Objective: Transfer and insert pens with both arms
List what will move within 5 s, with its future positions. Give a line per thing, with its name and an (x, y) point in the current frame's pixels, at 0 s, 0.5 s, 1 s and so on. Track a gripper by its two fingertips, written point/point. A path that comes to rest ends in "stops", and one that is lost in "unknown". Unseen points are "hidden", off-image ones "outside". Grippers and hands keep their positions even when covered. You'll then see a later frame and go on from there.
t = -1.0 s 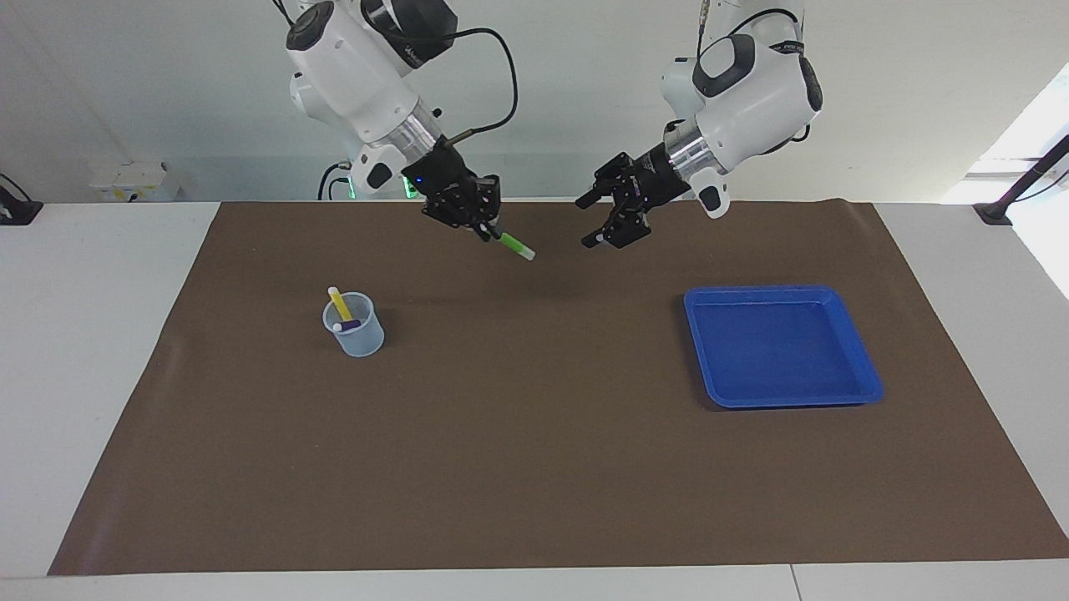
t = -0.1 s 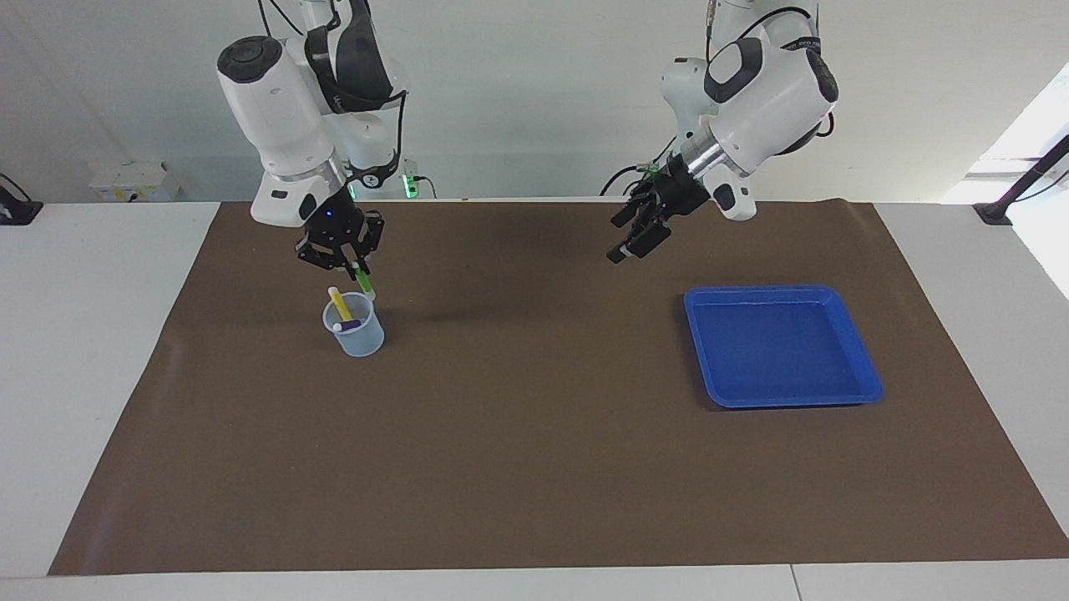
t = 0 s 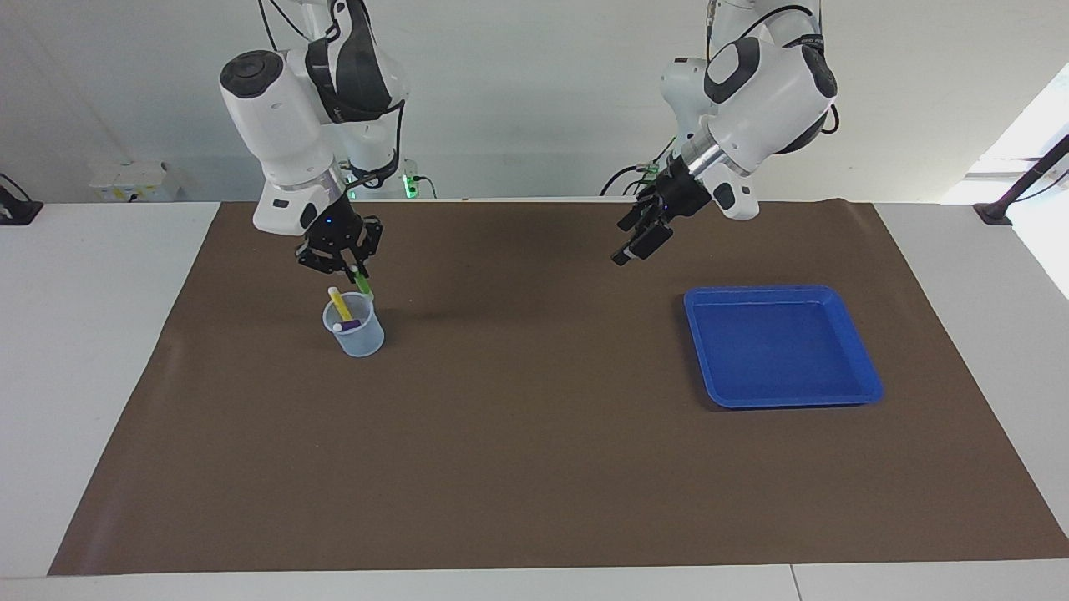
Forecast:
green pen: (362, 284) (359, 298) (358, 306) (359, 313) (358, 320) (355, 328) stops
robot's left gripper: (617, 261)/(621, 229) (654, 260)/(670, 232) (723, 248)/(762, 230) (754, 208)/(812, 208) (760, 196)/(818, 198) (767, 211)/(822, 212) (767, 219)/(822, 219) stops
robot's right gripper: (354, 280)/(364, 275) (349, 294)/(359, 290) (351, 304)/(360, 300) (354, 310)/(363, 306) (352, 317)/(361, 313) (350, 319)/(364, 313) (326, 316)/(374, 294) (309, 272)/(364, 251) (269, 215)/(329, 203) (241, 209)/(302, 202) (236, 214)/(296, 208)

